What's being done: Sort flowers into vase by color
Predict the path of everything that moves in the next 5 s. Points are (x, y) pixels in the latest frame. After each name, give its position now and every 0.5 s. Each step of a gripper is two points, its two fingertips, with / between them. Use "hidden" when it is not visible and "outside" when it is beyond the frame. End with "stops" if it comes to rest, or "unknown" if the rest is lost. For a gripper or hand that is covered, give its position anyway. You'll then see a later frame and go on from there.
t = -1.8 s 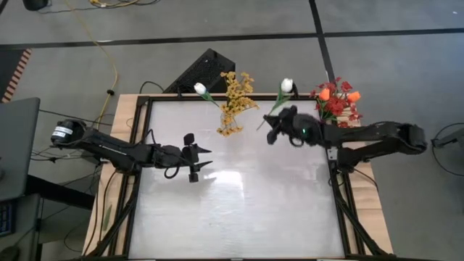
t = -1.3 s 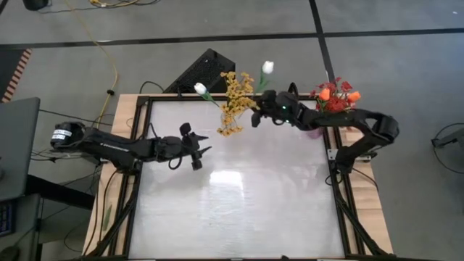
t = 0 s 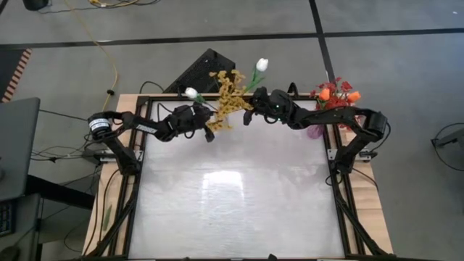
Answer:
white tulip: (256, 77) (256, 77) (257, 78) (253, 86) (251, 88) (249, 89) (246, 91) (244, 91) (243, 91) (244, 90) (248, 88)
white tulip: (198, 98) (200, 103) (199, 110) (201, 107) (197, 103) (194, 99) stops
yellow flower sprig: (229, 100) (229, 102) (229, 107) (228, 109) (225, 110) (221, 111) stops
clear glass vase: (225, 120) (224, 124) (224, 128) (223, 127) (219, 127) (215, 126) stops
robot's left gripper: (219, 113)/(222, 120) (221, 119)/(223, 126) (216, 126)/(216, 134) (217, 121)/(218, 128) (219, 117)/(220, 124) stops
robot's right gripper: (236, 98)/(236, 98) (236, 99)/(236, 99) (240, 100)/(240, 100) (236, 107)/(236, 106) (236, 104)/(236, 104) (234, 106)/(234, 106) (230, 111)/(230, 110) (228, 111)/(228, 111) (228, 111)/(228, 111) (228, 112)/(228, 112) (234, 107)/(235, 107)

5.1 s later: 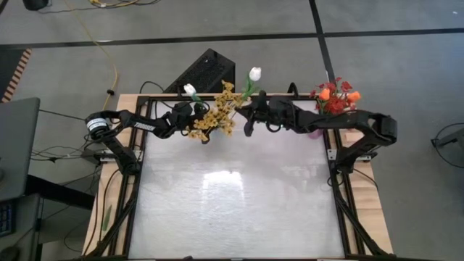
white tulip: (249, 87) (241, 98) (235, 101) (228, 104) (223, 104) (219, 103) (218, 106) (222, 125) stops
robot's left gripper: (219, 118)/(221, 126) (219, 118)/(221, 127) (219, 118)/(221, 127) (219, 119)/(220, 127) (219, 119)/(220, 127) (219, 119)/(220, 128) (219, 120)/(220, 128) (216, 118)/(218, 126) (212, 115)/(213, 124) (202, 119)/(203, 129) (184, 115)/(188, 123)
robot's right gripper: (235, 109)/(235, 109) (227, 113)/(227, 113) (227, 111)/(227, 111) (224, 113)/(224, 112) (212, 122)/(212, 122) (216, 117)/(216, 117) (216, 120)/(217, 119) (223, 124)/(227, 113) (231, 122)/(237, 106) (236, 122)/(241, 107) (240, 128)/(245, 113)

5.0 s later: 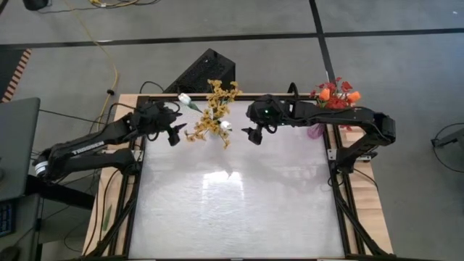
robot's left gripper: (183, 115)/(187, 123) (186, 135)/(189, 144) (182, 153)/(182, 162) (189, 167)/(186, 177) (191, 155)/(190, 165) (191, 152)/(191, 161) (189, 155)/(189, 164) (183, 152)/(183, 162) stops
robot's right gripper: (241, 129)/(246, 113) (249, 150)/(252, 136) (259, 178)/(261, 164) (258, 188)/(259, 181) (262, 167)/(262, 167) (275, 164)/(275, 164) (285, 159)/(285, 159) (289, 156)/(289, 155) stops

